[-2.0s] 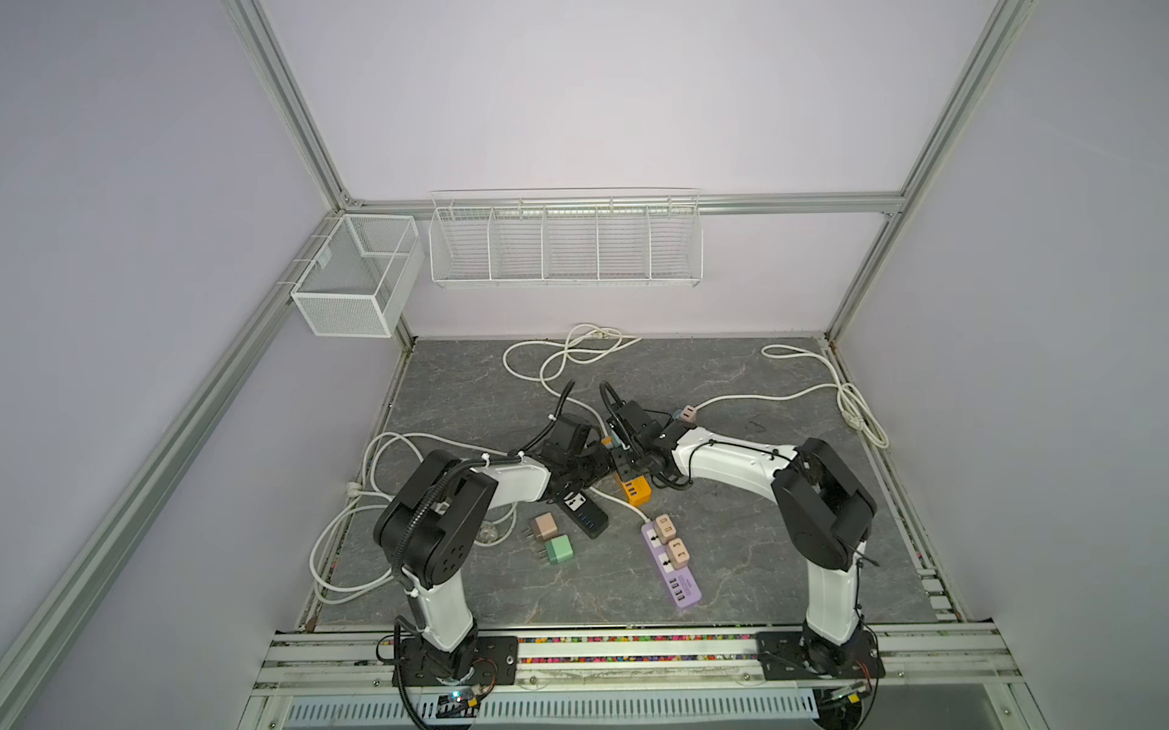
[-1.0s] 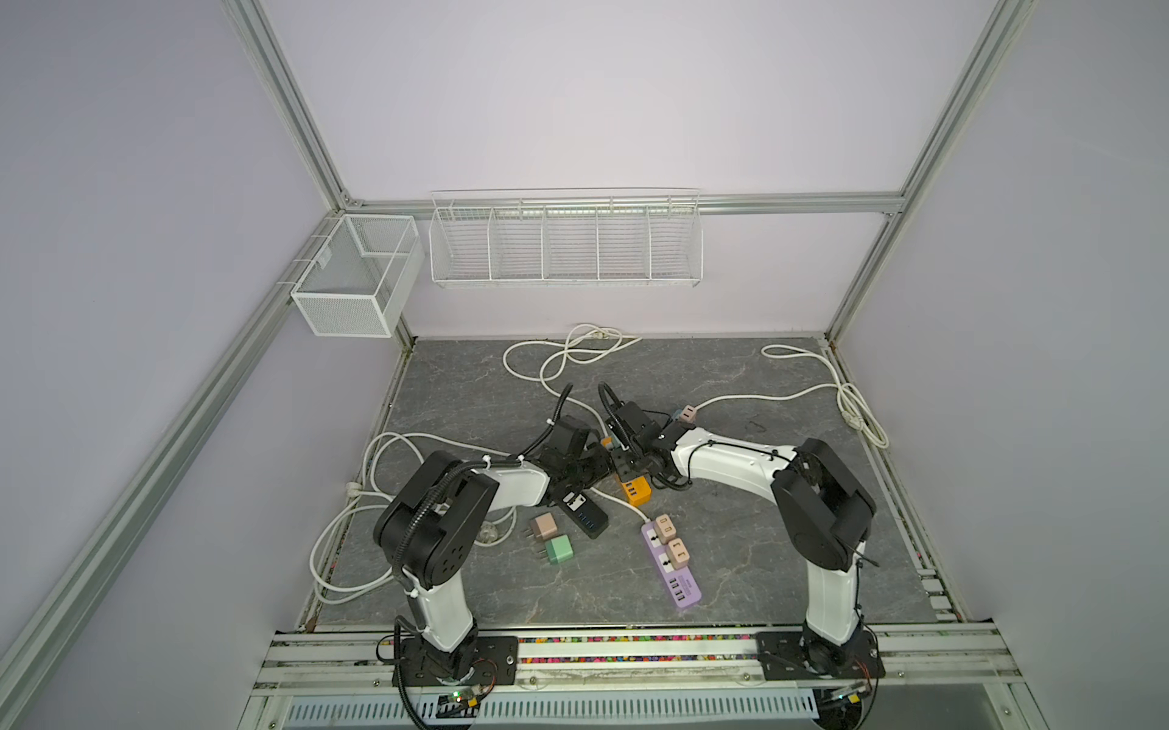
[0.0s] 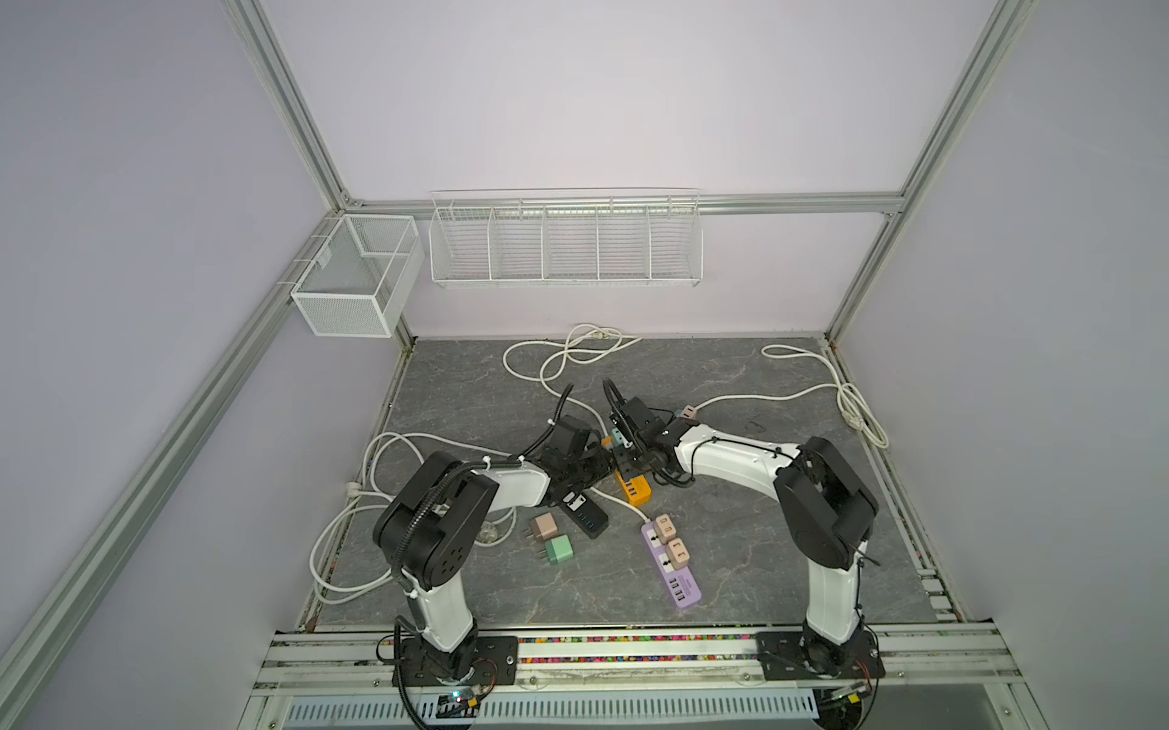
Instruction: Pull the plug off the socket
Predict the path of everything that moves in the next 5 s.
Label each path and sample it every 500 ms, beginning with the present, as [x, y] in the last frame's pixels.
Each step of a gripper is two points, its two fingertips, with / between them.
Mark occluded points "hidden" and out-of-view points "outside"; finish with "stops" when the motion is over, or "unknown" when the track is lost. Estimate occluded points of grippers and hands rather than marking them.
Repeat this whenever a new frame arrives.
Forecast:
robot's left gripper: [606, 468]/[616, 461] [606, 468]/[616, 461] [606, 467]/[615, 460] [602, 469]/[612, 463] [587, 450]/[602, 442] [566, 448]/[582, 439] [558, 449]/[576, 439] [563, 451]/[580, 441] stops
robot's right gripper: [623, 461]/[634, 457] [623, 461]/[634, 457] [622, 458]/[634, 454] [632, 439]/[644, 435] [643, 418]/[654, 418] [629, 419]/[640, 421] [619, 414]/[629, 416] [620, 413]/[631, 415] [620, 417]/[636, 420] [622, 417]/[645, 419] [622, 406]/[648, 406]

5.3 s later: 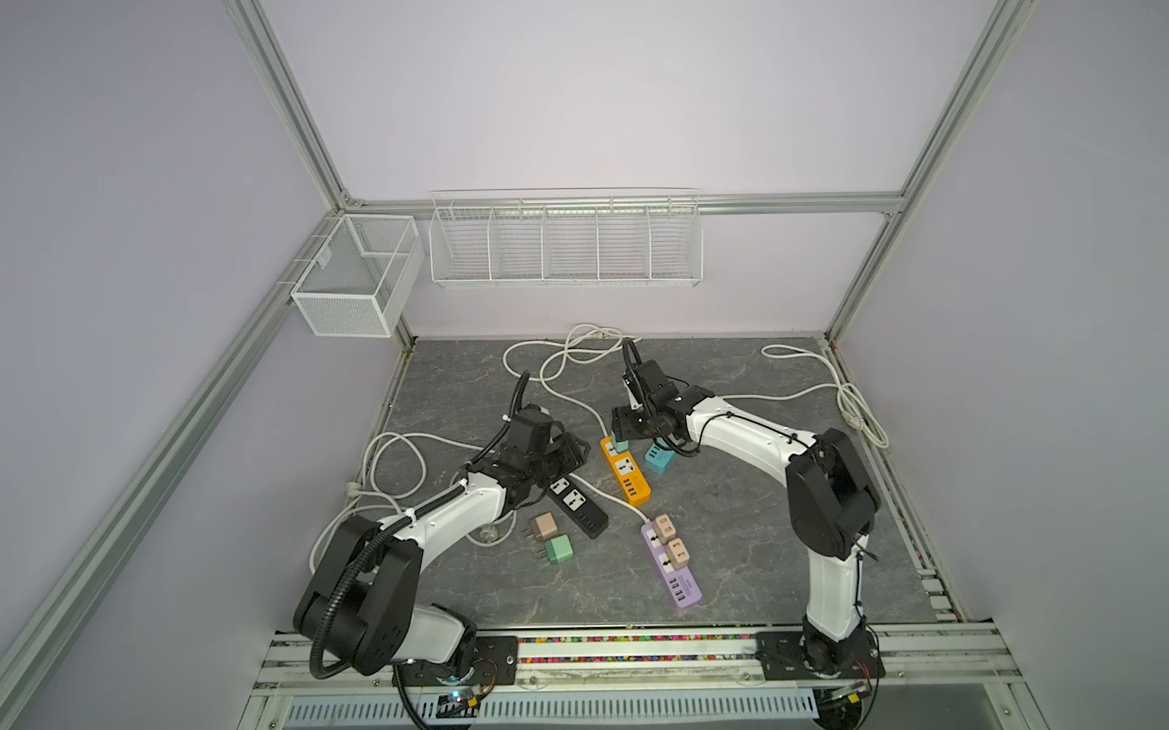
robot's left gripper: [572, 458]/[589, 447] [580, 466]/[598, 455] [584, 464]/[601, 452] [583, 462]/[601, 450] [582, 461]/[599, 449] [585, 455]/[600, 444] [591, 456]/[603, 448] stops
robot's right gripper: [613, 427]/[640, 424] [611, 438]/[638, 432] [607, 438]/[630, 432] [608, 444]/[627, 438] stops

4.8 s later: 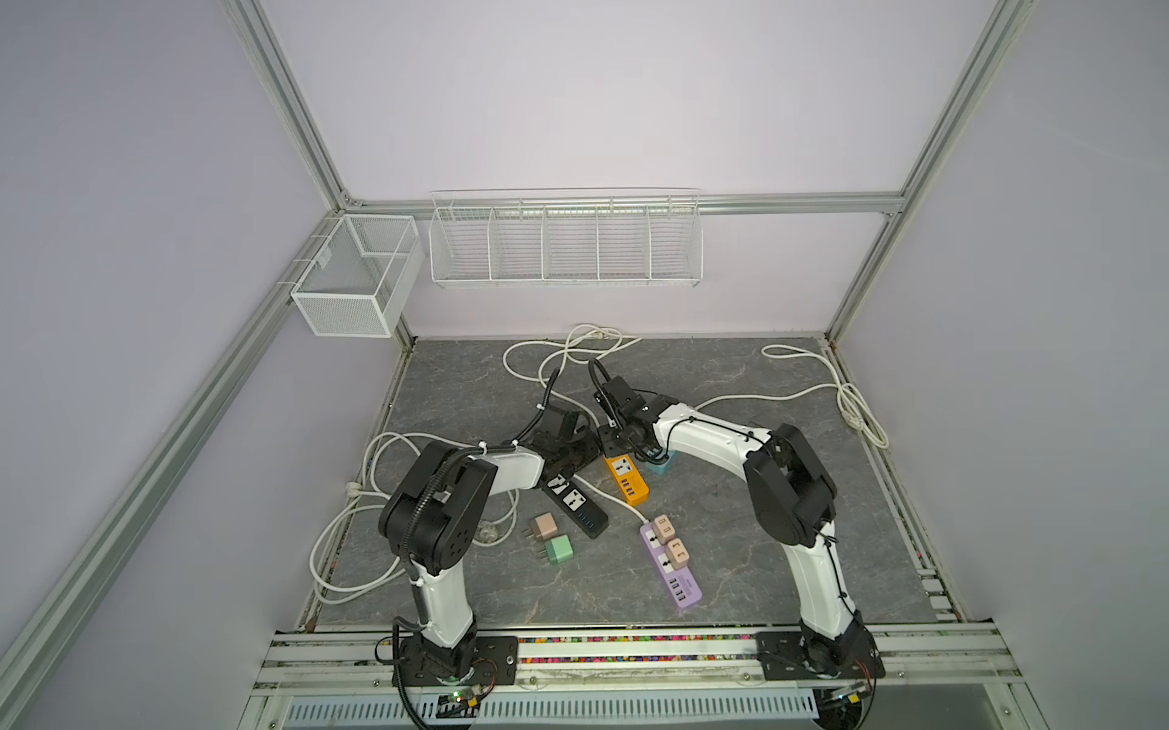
robot's left gripper: [597, 451]/[605, 445] [598, 451]/[606, 446] [599, 451]/[606, 446] [595, 452]/[604, 446] [568, 452]/[579, 444] [551, 454]/[565, 446] [544, 457]/[559, 448] [544, 458]/[559, 448] [545, 458]/[562, 448] [549, 460]/[572, 447] [559, 466]/[592, 451]
robot's right gripper: [608, 444]/[619, 441] [609, 442]/[621, 439] [615, 440]/[626, 436] [617, 437]/[628, 435] [590, 445]/[601, 444] [571, 448]/[582, 448] [560, 450]/[572, 450] [558, 451]/[576, 451] [559, 434]/[586, 432] [595, 440]/[631, 436] [633, 462]/[674, 461]

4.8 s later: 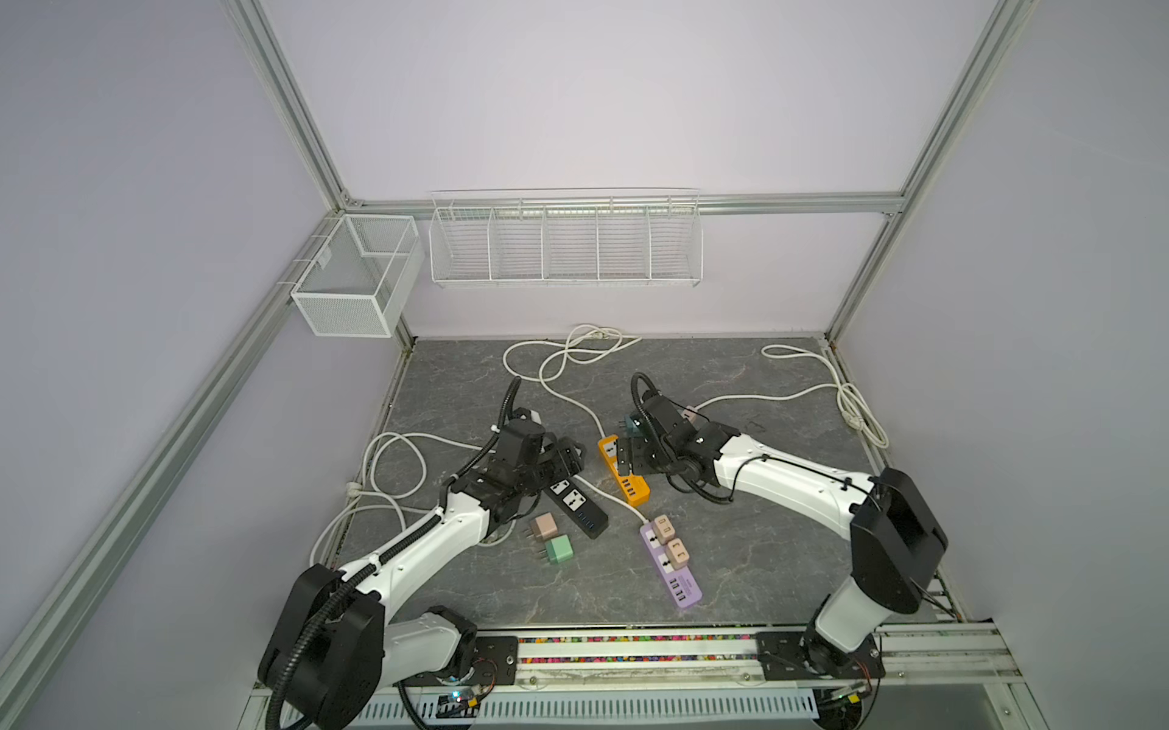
teal power strip: hidden hidden hidden hidden hidden hidden [690, 449] [694, 454] [705, 477] [711, 486] [711, 486]
robot's left gripper: [555, 464]/[584, 449] [565, 472]/[602, 457] [569, 471]/[607, 456] [570, 468]/[608, 453] [573, 468]/[612, 454] [578, 465]/[616, 451] [582, 464]/[620, 450] [601, 462]/[640, 450] [613, 463]/[652, 451] [626, 461]/[664, 450] [659, 463]/[687, 455]
robot's right gripper: [618, 455]/[662, 452] [646, 460]/[686, 462] [643, 453]/[681, 458] [645, 453]/[683, 461] [664, 467]/[703, 474] [681, 472]/[715, 477] [681, 470]/[707, 472] [687, 480]/[709, 481] [698, 508]/[721, 509] [701, 506]/[737, 507] [706, 475]/[744, 477]

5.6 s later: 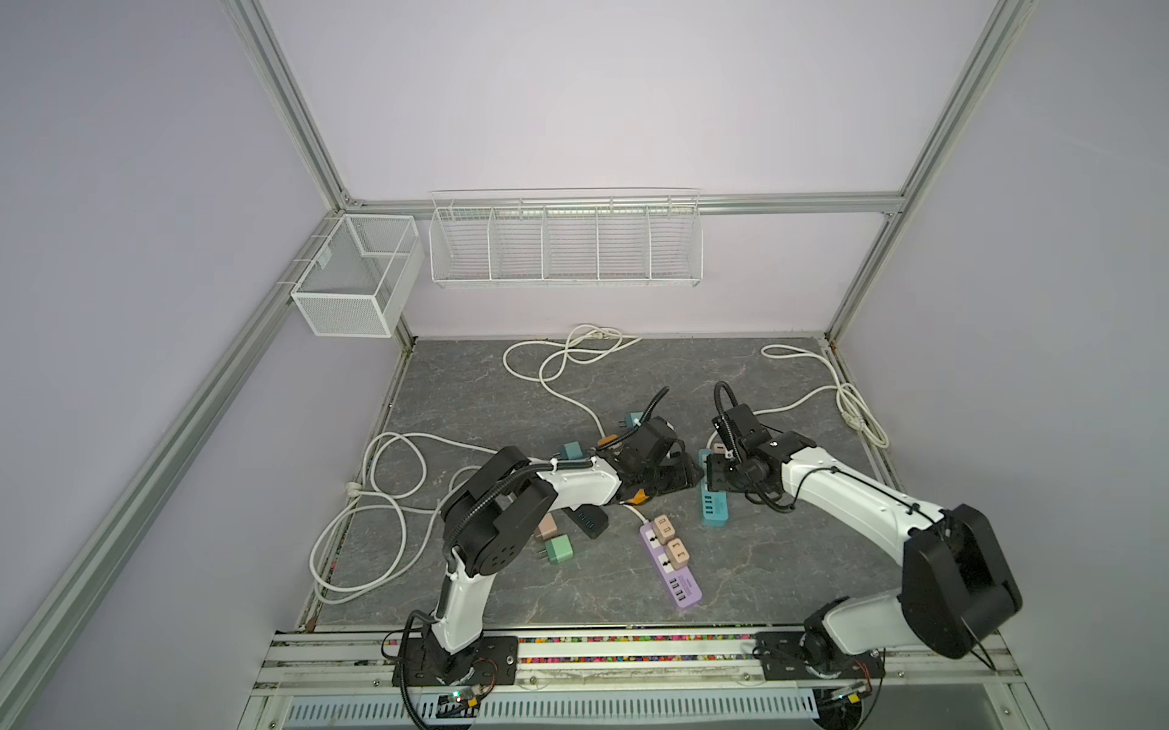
robot's right gripper: [710, 478]/[738, 479] [707, 478]/[730, 480] [708, 480]/[725, 481] [712, 480]/[725, 480] [712, 480]/[725, 480] [712, 480]/[725, 480] [713, 477]/[726, 477] [733, 467]/[746, 470] [754, 487]/[764, 494] [752, 491]/[760, 499] [747, 491]/[755, 499]

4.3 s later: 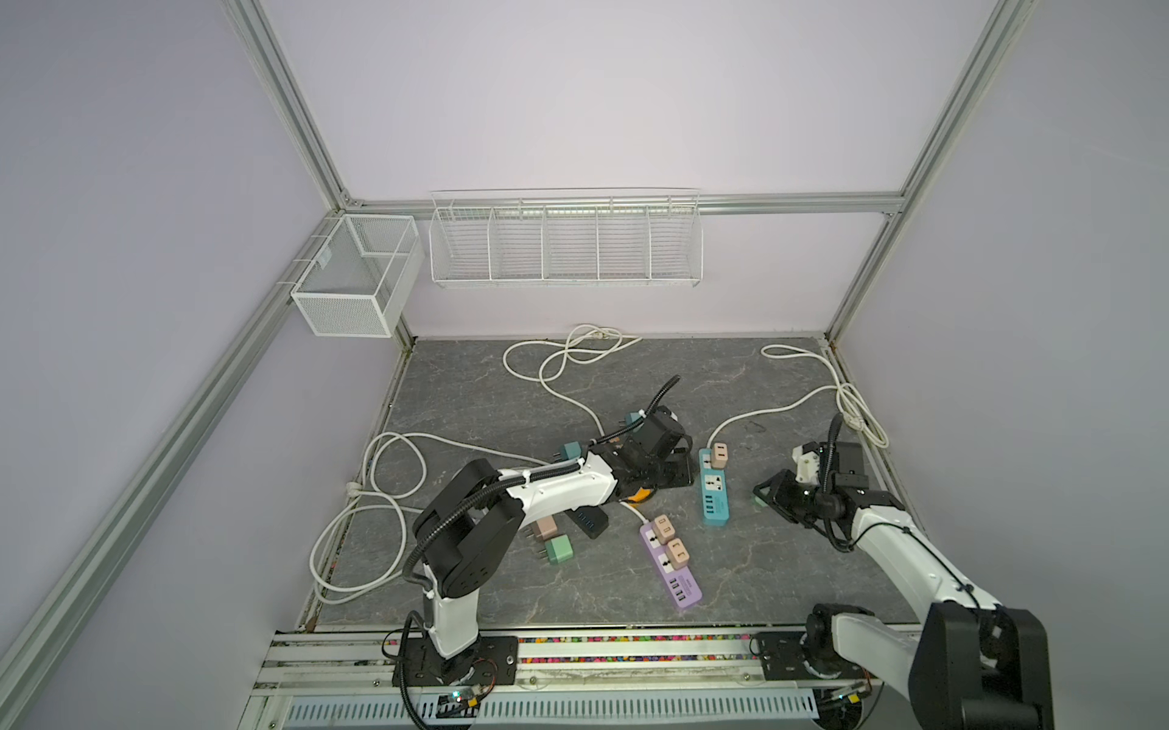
robot's right gripper: [755, 491]/[764, 498] [749, 491]/[757, 499] [745, 489]/[755, 498] [749, 489]/[771, 508] [749, 465]/[780, 482] [729, 445]/[763, 455] [707, 445]/[736, 449] [705, 453]/[730, 454] [707, 458]/[727, 459] stops

